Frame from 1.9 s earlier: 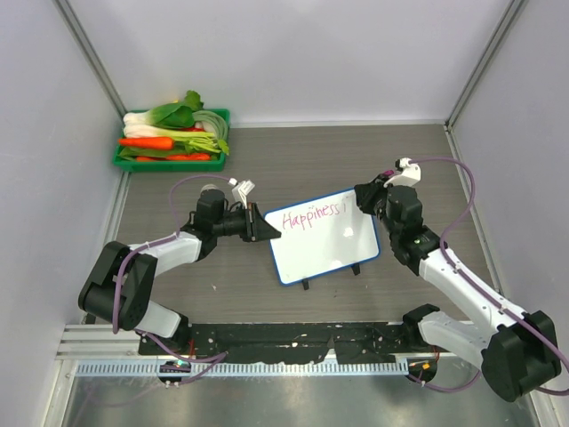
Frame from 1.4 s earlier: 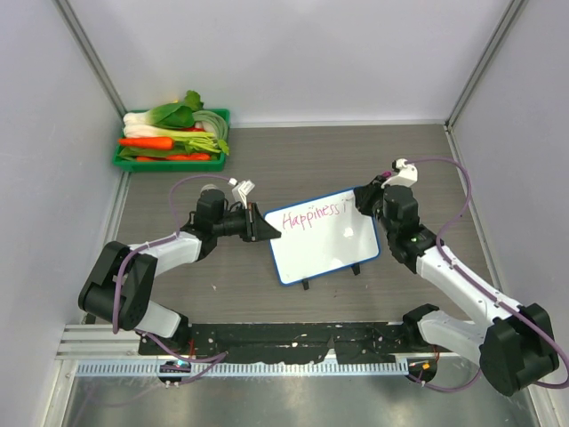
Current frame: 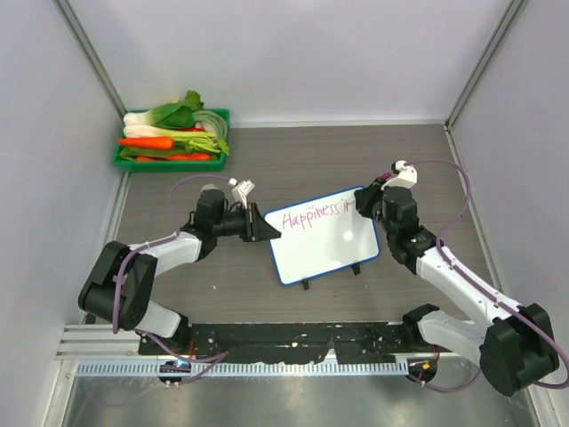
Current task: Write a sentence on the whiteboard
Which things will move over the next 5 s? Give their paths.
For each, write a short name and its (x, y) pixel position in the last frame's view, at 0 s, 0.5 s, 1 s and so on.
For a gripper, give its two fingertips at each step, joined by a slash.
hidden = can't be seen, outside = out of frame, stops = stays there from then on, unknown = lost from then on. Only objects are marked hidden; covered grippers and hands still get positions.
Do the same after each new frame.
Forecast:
magenta marker pen: (370, 189) (372, 188) (374, 191) (375, 193) (375, 193) (374, 192) (370, 195) (348, 207) (325, 220) (320, 221) (317, 223)
robot's right gripper: (358, 192)/(362, 194) (360, 191)/(365, 192) (362, 196)/(366, 198) (362, 197)/(366, 198) (357, 196)/(361, 197) (359, 196)/(363, 197) (358, 200)/(362, 200) (333, 213)/(337, 212) (311, 226)/(315, 225) (307, 225)/(311, 223) (305, 229)/(309, 228)

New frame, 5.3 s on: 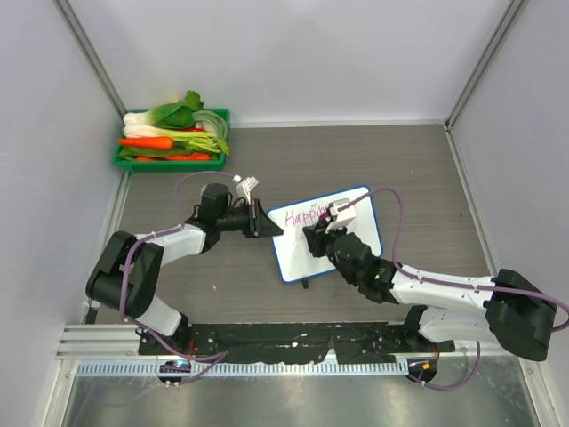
robot's right gripper: (305, 228)/(309, 227) (303, 230)/(307, 229) (302, 234)/(306, 233) (304, 233)/(308, 232) (304, 230)/(309, 229) (305, 232)/(309, 231) (305, 235)/(309, 234) (304, 239)/(308, 238) (299, 241)/(304, 240) (303, 224)/(307, 223) (306, 226)/(310, 224)

